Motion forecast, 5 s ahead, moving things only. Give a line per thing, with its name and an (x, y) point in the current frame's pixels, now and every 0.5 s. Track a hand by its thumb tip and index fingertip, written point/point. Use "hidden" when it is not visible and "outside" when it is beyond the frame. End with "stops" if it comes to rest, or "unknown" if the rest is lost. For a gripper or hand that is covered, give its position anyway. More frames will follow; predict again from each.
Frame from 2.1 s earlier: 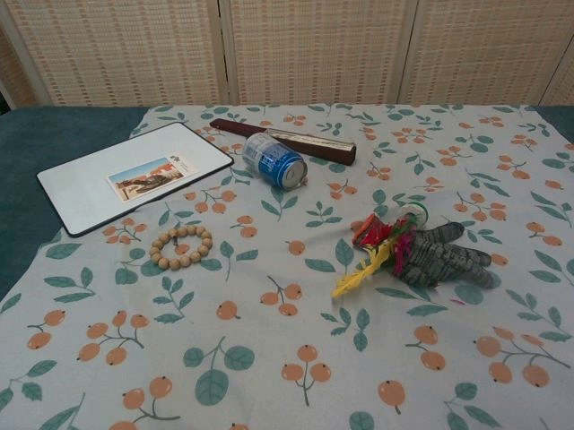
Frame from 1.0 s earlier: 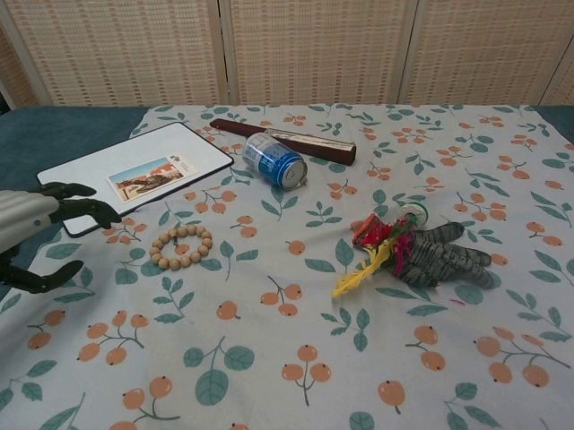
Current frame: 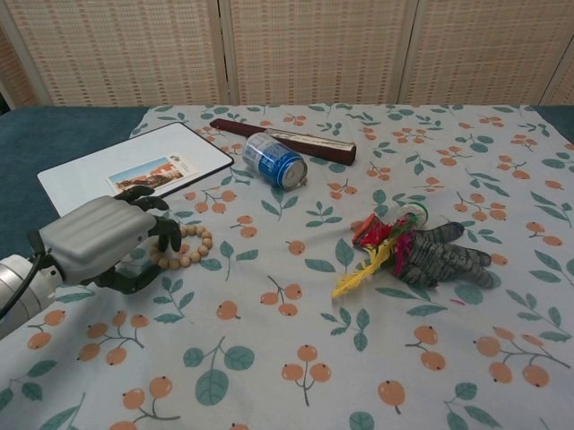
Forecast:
wooden bead bracelet: (181, 246) (175, 247) (152, 239) (110, 197) (76, 137) (89, 123) (102, 140) (105, 148) (110, 152) stops
left robot hand: (160, 267)/(163, 249) (159, 269)/(158, 254) (147, 248)/(140, 238) (116, 187)/(103, 173) (71, 125)/(77, 123) (76, 96)/(99, 114) (85, 104)/(112, 132) (85, 120)/(111, 139) (89, 133)/(114, 142) (92, 136)/(115, 140) (95, 121)/(119, 139)

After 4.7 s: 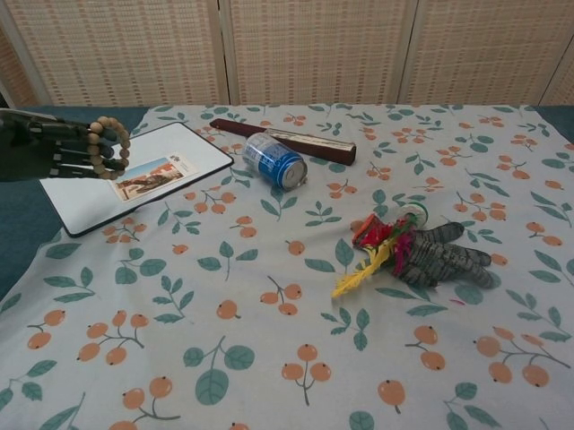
wooden bead bracelet: (109, 148) (116, 153) (118, 168) (119, 168) (124, 169) (128, 174) (124, 176) (120, 177) (120, 178) (112, 180) (142, 252)
left robot hand: (92, 133)/(115, 137) (97, 113)/(121, 141) (107, 142)/(120, 157) (109, 148)/(123, 157) (105, 152)/(124, 157) (108, 158)/(127, 161) (115, 155)/(128, 162) (110, 140)/(122, 162) (105, 159)/(120, 167) (97, 170)/(112, 171) (114, 231)/(135, 247)

